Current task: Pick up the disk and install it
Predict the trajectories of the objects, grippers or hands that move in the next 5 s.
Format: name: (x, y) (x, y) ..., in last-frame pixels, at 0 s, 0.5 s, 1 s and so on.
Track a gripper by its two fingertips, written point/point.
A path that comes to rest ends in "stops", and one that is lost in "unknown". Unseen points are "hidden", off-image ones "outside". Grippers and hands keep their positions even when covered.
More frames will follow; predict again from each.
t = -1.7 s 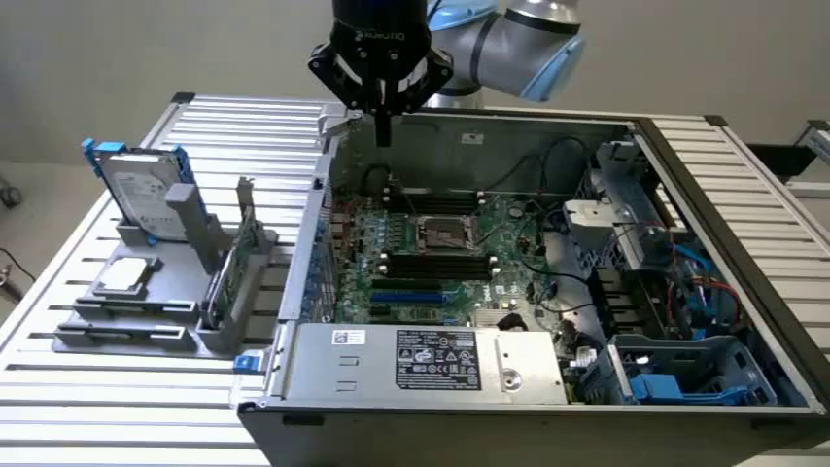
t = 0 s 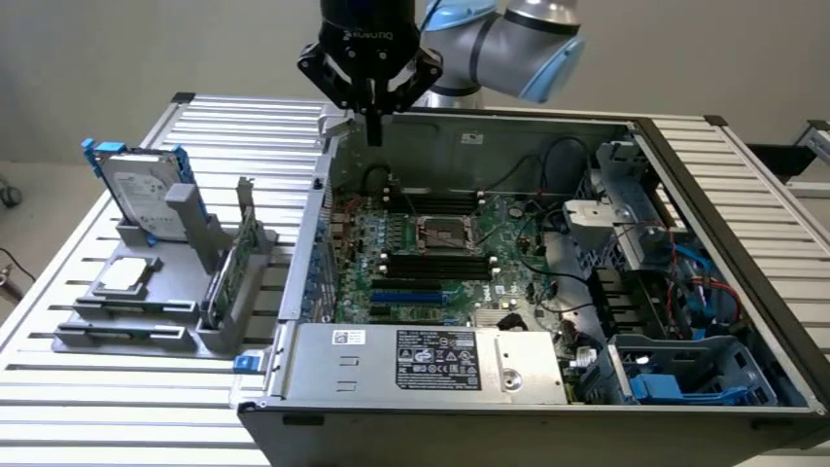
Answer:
gripper: (376, 145)/(376, 145) (355, 143)/(354, 143) (334, 139)/(333, 139) (314, 136)/(314, 136) (293, 133)/(292, 133) (271, 131)/(270, 131) (249, 128)/(248, 128) (228, 126)/(228, 126) (209, 126)/(208, 126) (189, 126)/(189, 126) (170, 125)/(170, 125)

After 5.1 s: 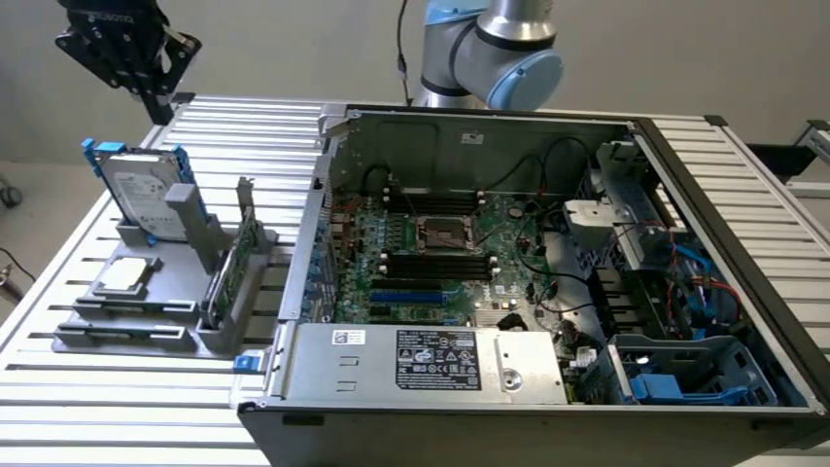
gripper: (167, 125)/(166, 125) (148, 125)/(148, 125) (130, 126)/(129, 126) (120, 125)/(120, 125) (116, 125)/(115, 125) stops

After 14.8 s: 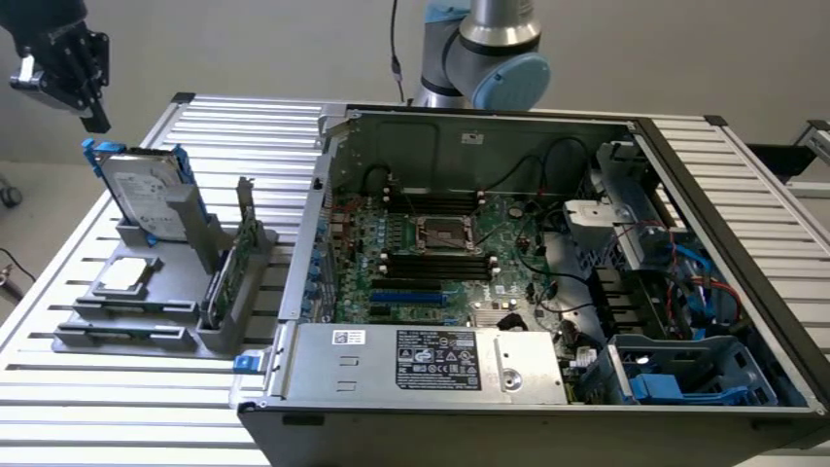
gripper: (103, 134)/(103, 134) (103, 134)/(103, 135) (106, 131)/(99, 141) (108, 130)/(94, 148) (111, 133)/(95, 155) (116, 138)/(101, 160) (120, 144)/(105, 166) (123, 149)/(108, 171) (125, 153)/(110, 175) stops

